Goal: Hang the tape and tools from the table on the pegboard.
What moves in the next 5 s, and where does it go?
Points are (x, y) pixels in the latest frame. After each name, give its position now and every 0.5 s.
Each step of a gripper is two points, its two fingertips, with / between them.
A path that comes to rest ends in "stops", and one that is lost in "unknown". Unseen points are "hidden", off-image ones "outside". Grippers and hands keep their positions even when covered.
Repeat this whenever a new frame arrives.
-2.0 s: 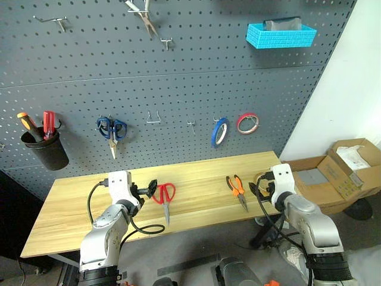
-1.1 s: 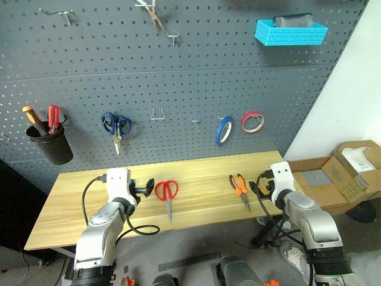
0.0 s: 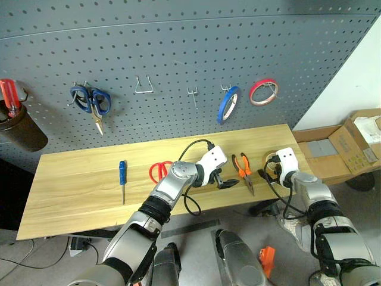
yellow tape roll: (274, 163) (274, 163) (271, 160) (247, 144) (198, 119) (200, 120) (205, 125) (211, 131) (210, 123) (208, 111) (208, 109)
orange-handled pliers: (244, 172) (244, 172) (242, 173) (241, 178) (242, 187) (247, 191) (249, 193) (249, 193) (252, 188) (249, 181) (252, 180)
red-handled scissors: (163, 181) (163, 180) (163, 182) (164, 188) (167, 193) (175, 194) (178, 194) (177, 194) (177, 191) (173, 184) (173, 183)
blue-handled screwdriver: (123, 181) (122, 180) (122, 182) (123, 185) hidden hidden hidden hidden (141, 188) (136, 180) (135, 179)
left gripper: (224, 161)/(239, 181) (226, 159)/(241, 179) (221, 160)/(235, 179) (194, 165)/(211, 179) (162, 169)/(185, 175) (166, 163)/(188, 170) (171, 155)/(193, 163) (173, 147)/(195, 155) (180, 165)/(202, 174) (200, 177)/(217, 198) (199, 184)/(216, 206)
right gripper: (258, 170)/(284, 164) (263, 167)/(278, 164) (260, 167)/(267, 164) (233, 159)/(237, 153) (186, 139)/(189, 131) (189, 137)/(193, 130) (194, 139)/(198, 132) (196, 137)/(211, 129) (206, 187)/(220, 170) (235, 169)/(260, 166) (239, 167)/(260, 165)

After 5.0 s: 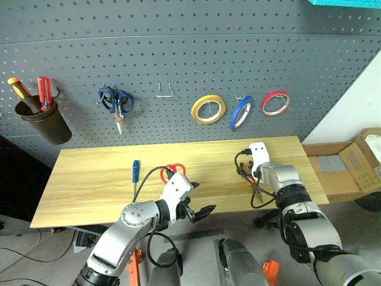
yellow tape roll: (208, 109) (207, 109) (208, 109) (213, 110) (216, 113) (220, 108) (224, 102) (226, 102) (228, 100) (230, 99) (232, 99)
orange-handled pliers: (252, 180) (249, 179) (232, 167) (184, 116) (184, 43) (192, 42) (199, 41) (202, 38) (204, 34) (202, 31) (191, 55)
red-handled scissors: (173, 183) (172, 182) (173, 182) (177, 182) (179, 183) (180, 179) (180, 175) (181, 174) stops
blue-handled screwdriver: (135, 179) (134, 178) (134, 178) (139, 177) (142, 178) (142, 174) (142, 169) (144, 167) (145, 165) stops
left gripper: (199, 184)/(216, 206) (196, 181)/(213, 202) (188, 176)/(207, 194) (156, 164)/(182, 173) (136, 131)/(164, 137) (127, 128)/(156, 134) (118, 126)/(148, 132) (110, 122)/(141, 128) (106, 118)/(136, 124) (101, 116)/(132, 122) (98, 112)/(129, 118)
right gripper: (239, 167)/(260, 165) (241, 169)/(252, 167) (222, 159)/(233, 155) (170, 109)/(189, 103) (169, 30)/(193, 28) (177, 27)/(199, 26) (185, 24)/(206, 25) (188, 20)/(209, 22) (191, 17)/(212, 19) (189, 16)/(211, 18) (175, 45)/(205, 38)

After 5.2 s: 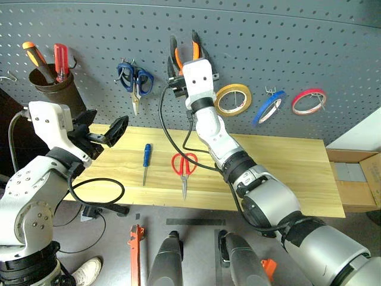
yellow tape roll: (233, 99) (230, 101) (216, 103) (208, 103) (209, 103) (206, 103) (208, 109) (214, 121) (212, 123) (212, 122) (213, 115)
orange-handled pliers: (186, 64) (185, 69) (171, 74) (162, 76) (163, 76) (160, 77) (165, 84) (177, 98) (176, 100) (175, 99) (173, 90)
red-handled scissors: (184, 172) (182, 173) (176, 176) (172, 177) (174, 177) (170, 173) (146, 154) (122, 126) (129, 123) (130, 119) (129, 113)
blue-handled screwdriver: (146, 163) (146, 163) hidden (133, 173) (134, 172) (133, 173) (136, 176) (143, 182) (142, 184) (142, 183) (141, 178)
left gripper: (96, 110)/(128, 116) (124, 127)/(153, 131) (151, 169)/(180, 170) (156, 186)/(185, 185) (164, 187)/(183, 187) (164, 182)/(169, 183) (140, 166)/(145, 167) (114, 142)/(120, 143) (121, 139)/(131, 141) (114, 154)/(145, 156) (118, 174)/(148, 174)
right gripper: (170, 57)/(202, 46) (182, 103)/(209, 87) (199, 173)/(212, 146) (202, 198)/(205, 168) (202, 197)/(205, 168) (204, 192)/(207, 164) (197, 172)/(205, 143) (180, 140)/(197, 111) (180, 137)/(197, 109) (182, 148)/(197, 119) (178, 177)/(186, 146)

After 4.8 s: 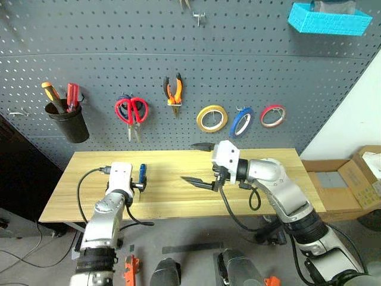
yellow tape roll: (212, 119) (214, 108) (213, 104) (213, 104) (223, 113) (223, 111) (223, 101) (226, 99) (224, 99) (223, 99) (222, 102)
orange-handled pliers: (174, 95) (172, 83) (168, 77) (168, 77) (185, 88) (183, 85) (179, 70) (182, 69) (179, 68) (177, 68) (178, 73)
red-handled scissors: (132, 117) (125, 108) (117, 103) (113, 104) (136, 108) (136, 107) (127, 96) (127, 93) (124, 94) (124, 94) (126, 97)
blue-handled screwdriver: (142, 181) (139, 174) (133, 172) (128, 169) (51, 94) (27, 33) (26, 54) (31, 35) (37, 39) (32, 48) hidden
left gripper: (115, 176)/(145, 177) (123, 170)/(151, 170) (129, 174)/(134, 175) (124, 170)/(130, 171) (48, 95)/(56, 97) (24, 30)/(33, 32) (22, 50)/(30, 51) (27, 29)/(36, 30) (33, 34)/(42, 35) (19, 44)/(40, 43) (35, 63)/(74, 61)
right gripper: (181, 177)/(190, 145) (173, 178)/(180, 147) (178, 181)/(186, 150) (177, 172)/(186, 142) (149, 131)/(170, 103) (124, 99)/(151, 73) (138, 113)/(163, 89) (139, 113)/(164, 89) (146, 115)/(171, 91) (146, 115)/(171, 91) (160, 125)/(183, 101)

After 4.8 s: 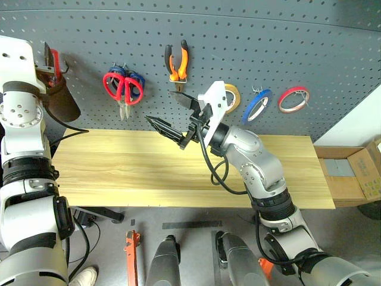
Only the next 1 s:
yellow tape roll: (223, 99) (221, 107) (206, 121)
orange-handled pliers: (177, 68) (179, 79) (168, 98)
red-handled scissors: (123, 94) (130, 102) (122, 121)
blue-handled screwdriver: hidden (54, 99) (46, 119)
left gripper: (5, 45)/(46, 42) (80, 90)/(116, 90) (117, 141)/(151, 141)
right gripper: (145, 116)/(170, 91) (181, 137)/(202, 117) (217, 158)/(240, 148)

